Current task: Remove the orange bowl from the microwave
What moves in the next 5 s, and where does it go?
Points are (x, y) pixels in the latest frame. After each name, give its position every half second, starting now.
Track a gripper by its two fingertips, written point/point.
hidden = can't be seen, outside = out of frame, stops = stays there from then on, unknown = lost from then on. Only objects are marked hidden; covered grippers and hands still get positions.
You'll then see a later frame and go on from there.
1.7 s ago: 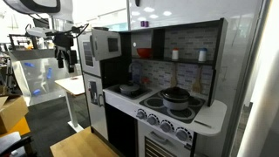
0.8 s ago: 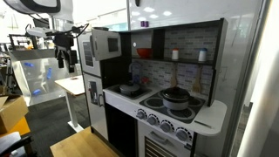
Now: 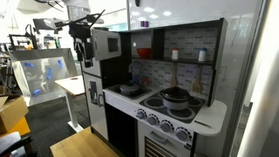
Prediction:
gripper: (88, 67)/(81, 61) (93, 67)/(90, 58) (101, 61)/(103, 48) (110, 57)/(112, 43) (116, 56)/(116, 43) (126, 52)/(124, 38) (134, 53)/(131, 40) (134, 52)/(132, 39) (134, 52)/(132, 39) (134, 53)/(131, 40) (138, 51)/(136, 39)

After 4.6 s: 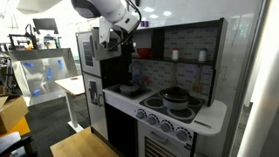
orange bowl: (144, 53) (144, 53) (144, 53) (144, 53) (143, 52) (142, 52) (142, 51) (142, 51) (140, 51) (139, 51) (139, 59)
gripper: (134, 52)/(132, 39) (139, 52)/(137, 40) (143, 55)/(141, 44) (144, 53)/(143, 46) (143, 50)/(143, 49) (143, 50)/(143, 49) (144, 51)/(144, 51) (143, 53)/(143, 52) (141, 56)/(141, 55) (138, 58)/(138, 57) (134, 67)/(134, 66)

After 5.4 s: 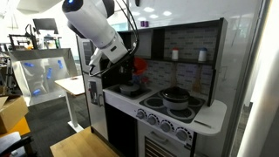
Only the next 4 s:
orange bowl: (138, 66) (138, 72) (138, 78) (140, 83) (144, 85) (143, 88) (143, 91) (142, 94) (142, 96)
gripper: (135, 73)/(135, 72) (134, 80)/(135, 79) (134, 85)/(134, 84) (138, 86)/(138, 85) (145, 87)/(145, 87) (146, 86)/(146, 86) (144, 90)/(144, 89) (145, 95)/(145, 94) (145, 99)/(145, 96)

